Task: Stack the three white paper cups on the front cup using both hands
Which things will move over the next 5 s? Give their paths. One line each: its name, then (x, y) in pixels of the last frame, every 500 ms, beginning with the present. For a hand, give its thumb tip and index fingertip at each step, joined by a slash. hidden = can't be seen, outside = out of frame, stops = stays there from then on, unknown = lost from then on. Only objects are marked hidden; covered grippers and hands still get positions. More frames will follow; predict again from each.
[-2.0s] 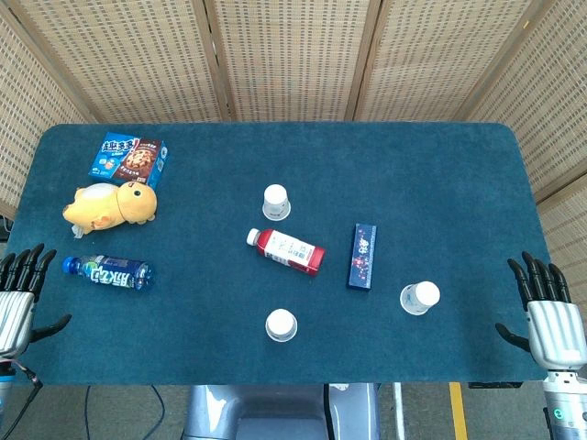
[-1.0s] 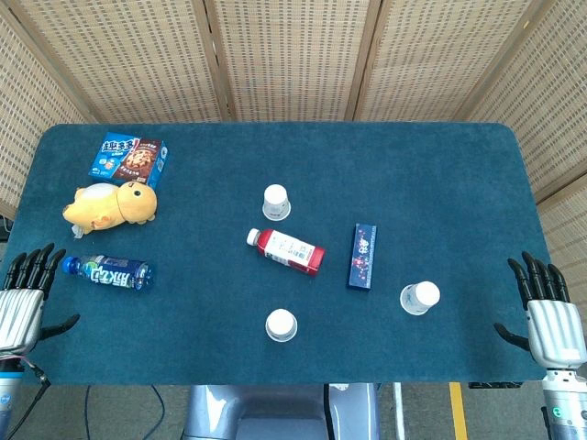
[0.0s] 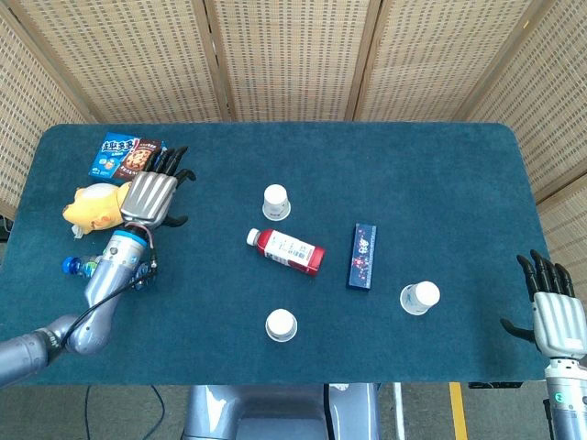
white paper cup: (276, 203) (276, 203) (276, 203) (276, 203) (276, 206) (277, 203) (284, 210) (257, 250) (253, 297) (276, 315) (280, 322)
left robot hand: (187, 218)/(194, 179) (227, 207)/(236, 169) (253, 207)/(268, 168) (269, 212)/(283, 175) (271, 217)/(285, 183) (271, 214)/(284, 182) (275, 220)/(288, 190) (244, 261)/(263, 230) (238, 306)/(260, 280) (261, 323)/(284, 298) (266, 330)/(291, 306)
right robot hand: (501, 319)/(517, 256) (504, 319)/(522, 256) (509, 317)/(530, 254) (517, 314)/(542, 252) (523, 312)/(552, 249) (523, 312)/(553, 248) (518, 313)/(545, 250) (512, 314)/(537, 250) (510, 314)/(537, 250) (518, 313)/(548, 248) (519, 312)/(551, 248)

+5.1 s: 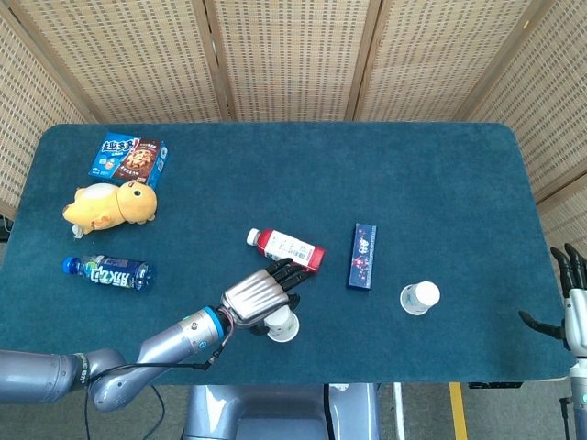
white paper cup: (419, 298) (419, 298) (419, 298) (419, 298) (419, 298) (419, 298) (419, 299) (412, 295) (375, 289) (331, 290) (310, 300)
left robot hand: (267, 331)/(293, 307) (258, 321)/(293, 286) (175, 302)/(191, 256) (122, 326)/(127, 277) (95, 324)/(93, 268) (89, 323)/(86, 265) stops
right robot hand: (519, 312)/(551, 247) (515, 313)/(546, 249) (502, 310)/(521, 249) (471, 319)/(471, 262) (437, 320)/(428, 265) (431, 316)/(422, 269) (428, 315)/(422, 279) (420, 311)/(415, 280) (385, 306)/(379, 274) (343, 307)/(334, 276) (322, 316)/(312, 285)

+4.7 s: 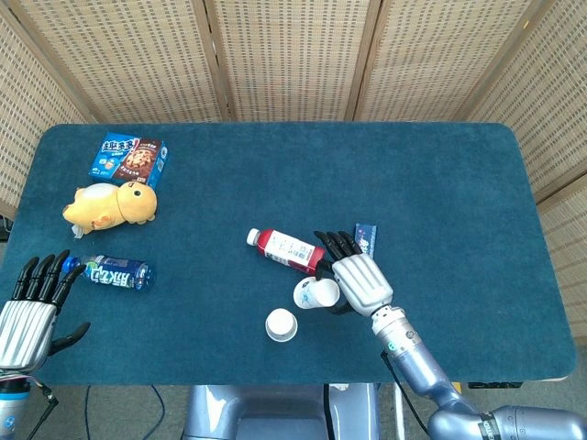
white paper cup: (316, 293) (305, 305) (300, 315) (296, 321) (291, 322) (288, 320) (286, 312) (284, 308) (284, 308) (283, 310) (281, 314)
right robot hand: (329, 309)/(318, 278) (317, 321)/(307, 290) (312, 330)/(301, 300) (308, 335)/(298, 305) (304, 337)/(292, 306) (300, 338)/(286, 303) (303, 334)/(287, 297) (307, 324)/(294, 294) (307, 314)/(294, 289) (300, 317)/(287, 295) (291, 327)/(277, 306)

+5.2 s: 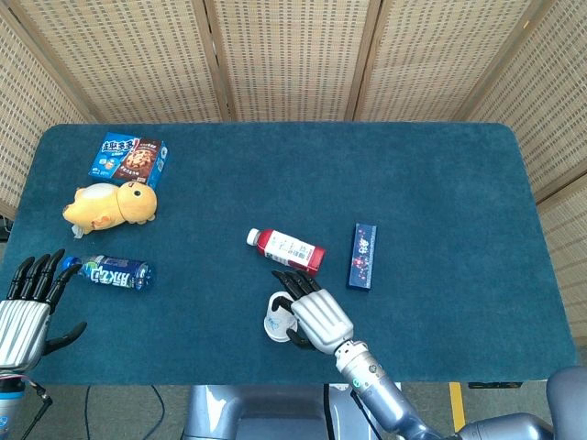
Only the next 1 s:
right robot hand: (288, 331)/(273, 309) (293, 333)/(279, 310) (320, 325)/(303, 282)

